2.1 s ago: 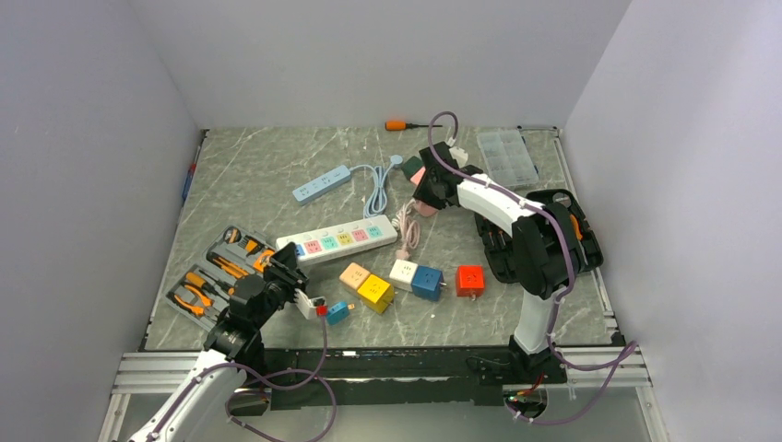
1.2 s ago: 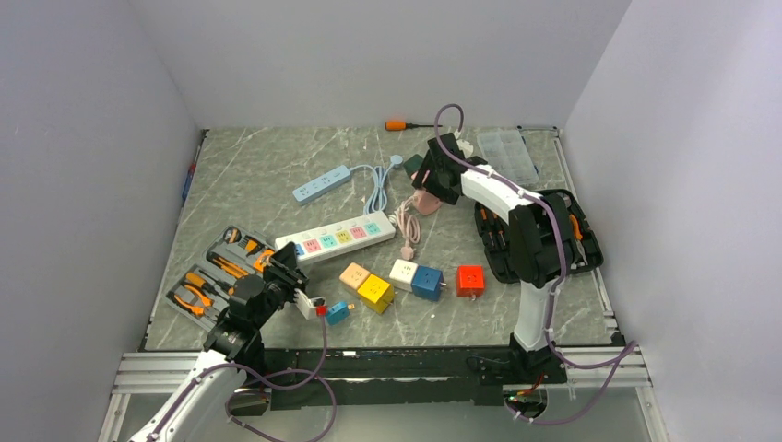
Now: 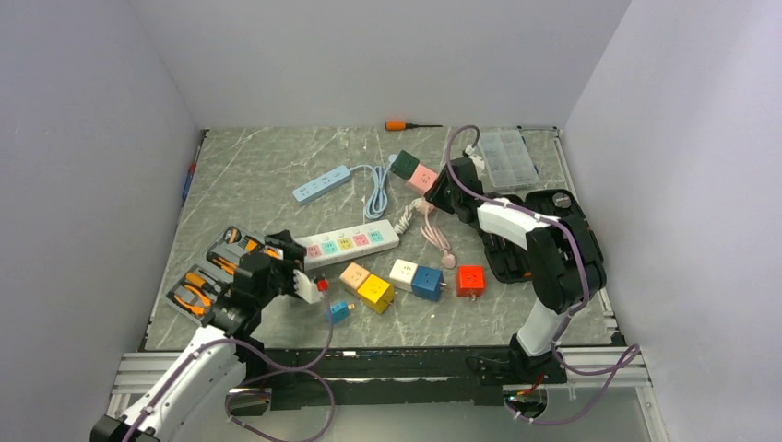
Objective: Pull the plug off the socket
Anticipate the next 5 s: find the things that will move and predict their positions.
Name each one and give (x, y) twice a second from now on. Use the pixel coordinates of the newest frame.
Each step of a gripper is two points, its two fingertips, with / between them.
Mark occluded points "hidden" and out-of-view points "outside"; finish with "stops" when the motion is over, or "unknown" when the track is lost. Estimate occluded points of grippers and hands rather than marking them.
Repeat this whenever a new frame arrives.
white power strip: (340, 244) (332, 254) (331, 265) (330, 266) (326, 265) (324, 265) (319, 265) (310, 268) (302, 272) (299, 274) (298, 267)
dark green cube plug: (404, 165) (389, 171) (384, 166) (382, 154) (375, 138) (374, 136) (374, 137) (372, 144) (366, 150) (362, 151) (390, 180)
pink cube socket: (422, 178) (409, 184) (405, 179) (403, 169) (396, 154) (395, 154) (392, 157) (388, 163) (381, 168) (377, 169) (408, 193)
round pink socket with cord: (433, 195) (422, 199) (417, 194) (413, 184) (405, 173) (403, 175) (400, 178) (392, 184) (384, 187) (381, 188) (419, 210)
robot's left gripper: (289, 232)/(290, 262) (301, 208)/(311, 245) (299, 249)/(305, 285) (327, 193)/(341, 229) (353, 201)/(370, 229) (370, 194)/(388, 217) (375, 191)/(385, 204) (370, 196)/(371, 196) (362, 201)/(363, 201) (357, 200)/(358, 201) (345, 187)/(346, 187)
robot's right gripper: (426, 196)/(434, 200) (414, 203)/(422, 207) (413, 195)/(422, 199) (411, 182)/(419, 187) (404, 171)/(410, 175) (400, 169)/(405, 173) (395, 172)/(399, 175) (392, 183)/(397, 186) (384, 186)/(391, 189) (381, 185)/(388, 189) (426, 206)/(434, 211)

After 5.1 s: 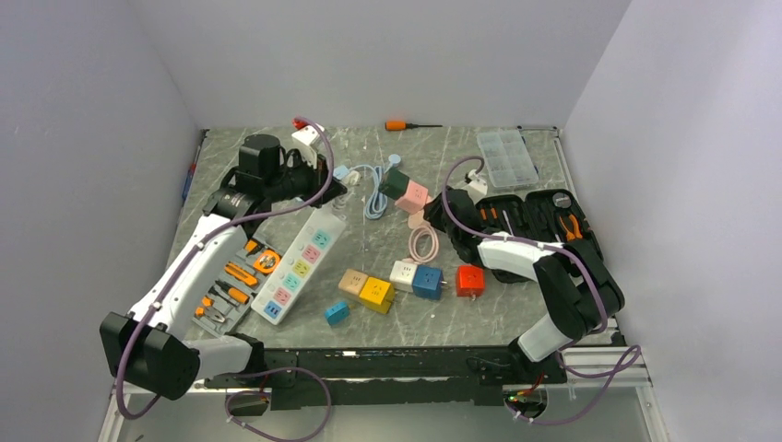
white power strip: (298, 266) (295, 222) (297, 222) (309, 222) stops
dark green cube plug: (395, 184) (423, 168) (422, 168) (419, 168) (412, 175) (406, 181) (406, 181) (405, 181) (402, 184) stops
pink cube socket: (413, 197) (441, 182) (441, 180) (437, 179) (430, 183) (424, 187) (423, 187) (422, 187) (419, 191) stops
round pink socket with cord: (425, 214) (453, 200) (454, 197) (452, 196) (447, 198) (440, 201) (439, 201) (438, 202) (434, 206) stops
robot's left gripper: (344, 187)/(344, 187) (315, 130)/(315, 130) (318, 134)/(318, 134) (304, 127)/(326, 139) (282, 135)/(309, 152) (266, 229)/(291, 248) (263, 249)/(290, 272) (264, 247)/(291, 269) (264, 243)/(292, 265) (261, 241)/(289, 263) (257, 234)/(286, 258)
robot's right gripper: (427, 206)/(436, 210) (455, 188)/(463, 193) (453, 188)/(462, 193) (450, 186)/(459, 191) (430, 190)/(460, 200) (412, 191)/(448, 196) (359, 253)/(392, 233) (349, 295)/(371, 266) (364, 305)/(385, 275) (362, 308)/(380, 282) (368, 305)/(382, 286)

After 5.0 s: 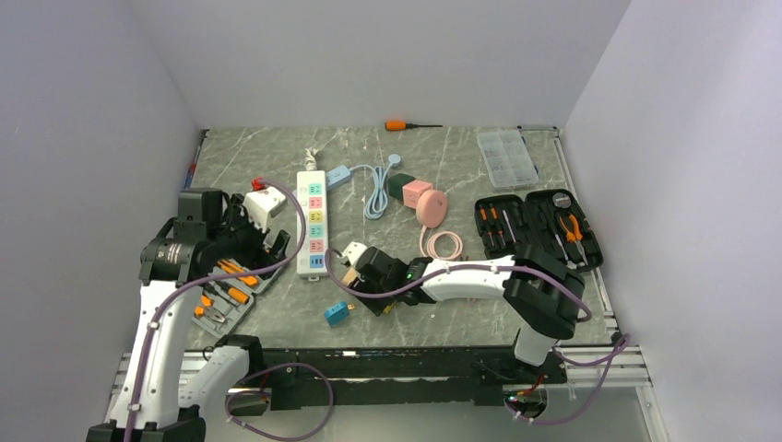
peach cube plug: (356, 280) (354, 238) (350, 240) (336, 250) (310, 256) (292, 265) (292, 272) (298, 275) (303, 267) (297, 250) hidden
yellow cube socket: (375, 295) (373, 259) (374, 258) (361, 266) (336, 268) (319, 274) (318, 280) (323, 283) (346, 286) (379, 286) (383, 266)
robot's left gripper: (257, 234)/(286, 259) (264, 226)/(284, 266) (289, 240)/(296, 281) (304, 253)/(299, 278) (308, 248)/(302, 272) (308, 249)/(303, 270) (308, 254)/(303, 272) (317, 254)/(312, 272) (307, 240)/(300, 258) (315, 230)/(303, 247) (315, 220)/(318, 244)
robot's right gripper: (369, 303)/(383, 285) (360, 269)/(379, 253) (357, 270)/(374, 254) (343, 282)/(357, 266) (319, 287)/(333, 270) (300, 298)/(313, 278) (301, 301)/(313, 281) (315, 300)/(327, 281) (352, 313)/(365, 295) (373, 288)/(390, 276) (372, 260)/(392, 252)

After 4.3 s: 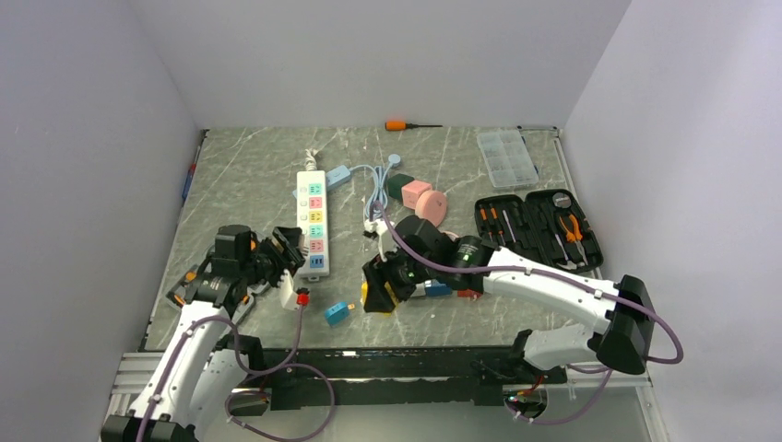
yellow cube socket: (378, 293) (382, 272) (386, 252) (374, 242) (365, 236) stops
robot's left gripper: (301, 232)/(291, 249) (325, 211)/(321, 235) (311, 236)/(322, 256) (303, 239)/(318, 254) (288, 214)/(314, 233) (275, 216)/(303, 236) (272, 219)/(299, 241) (275, 223)/(300, 249) (274, 226)/(300, 252) stops
robot's right gripper: (366, 307)/(381, 292) (371, 269)/(390, 260) (371, 254)/(391, 248) (357, 245)/(377, 240) (350, 238)/(370, 232) (346, 237)/(375, 228) (361, 221)/(393, 208) (412, 273)/(443, 257) (411, 280)/(442, 268) (421, 268)/(454, 263) (426, 281)/(448, 280)

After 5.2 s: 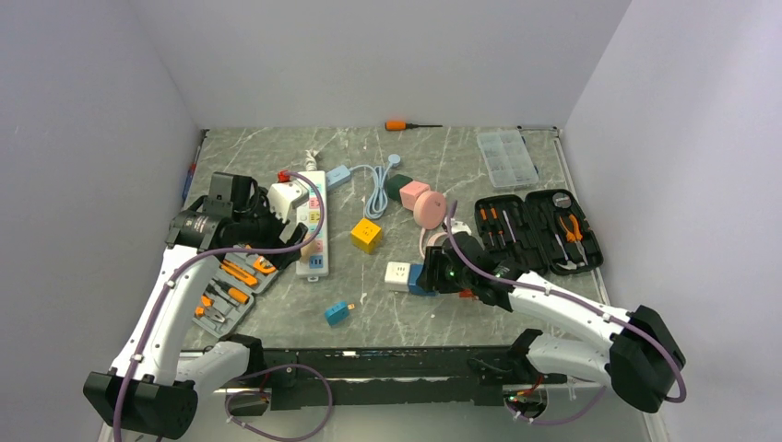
white cube plug: (397, 277) (391, 273) (387, 271) (387, 268) (389, 263) (391, 261) (392, 259) (368, 255) (330, 261) (313, 269) (299, 269)
blue cube socket: (422, 280) (415, 281) (410, 282) (408, 283) (407, 284) (405, 284) (404, 281) (386, 270) (354, 270) (338, 277) (325, 277)
robot's left gripper: (275, 231)/(300, 255) (275, 231)/(300, 255) (275, 231)/(300, 256) (275, 232)/(299, 257) (273, 233)/(297, 259) (271, 237)/(293, 268) (271, 240)/(292, 272) (281, 243)/(295, 284) (300, 250)/(301, 280) (307, 262)/(303, 291) (306, 248)/(309, 282)
robot's right gripper: (417, 282)/(434, 282) (395, 280)/(424, 278) (403, 276)/(432, 261) (397, 288)/(424, 268) (397, 298)/(414, 282) (394, 295)/(420, 273) (394, 288)/(413, 274) (382, 284)/(398, 269) (341, 283)/(352, 264) (330, 292)/(342, 272) (317, 291)/(329, 270)

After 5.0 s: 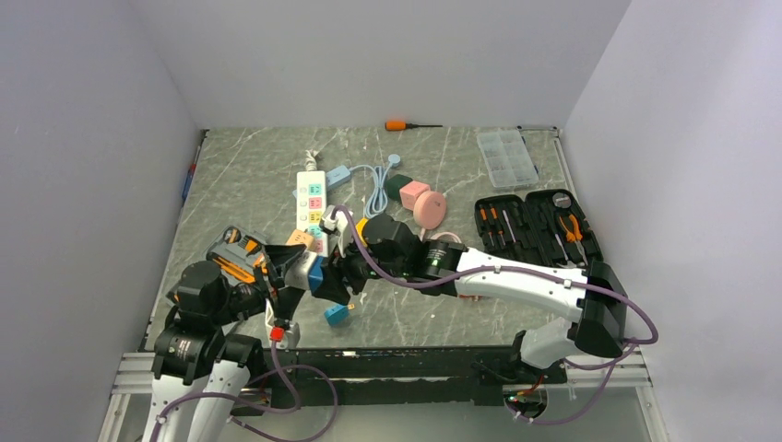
white cube plug: (298, 269) (297, 268) (299, 263) (299, 254) hidden hidden hidden hidden hidden (342, 233) (342, 233)
blue cube socket: (324, 277) (320, 276) (337, 279) (373, 277) (412, 276) (443, 290) (446, 295) (448, 300) stops
robot's left gripper: (306, 247)/(310, 281) (308, 248)/(310, 268) (312, 247)/(313, 266) (299, 236)/(294, 255) (306, 206)/(307, 229) (323, 207)/(330, 228) (337, 217)/(345, 235) (337, 225)/(345, 243) (335, 227)/(348, 254) (295, 188)/(317, 211) (275, 199)/(300, 223)
robot's right gripper: (315, 292)/(327, 271) (309, 293)/(321, 271) (317, 291)/(329, 269) (359, 293)/(372, 274) (406, 275)/(427, 267) (429, 288)/(452, 286) (436, 289)/(459, 289) (433, 295)/(461, 294) (414, 255)/(450, 254) (405, 222)/(439, 217) (408, 214)/(437, 208)

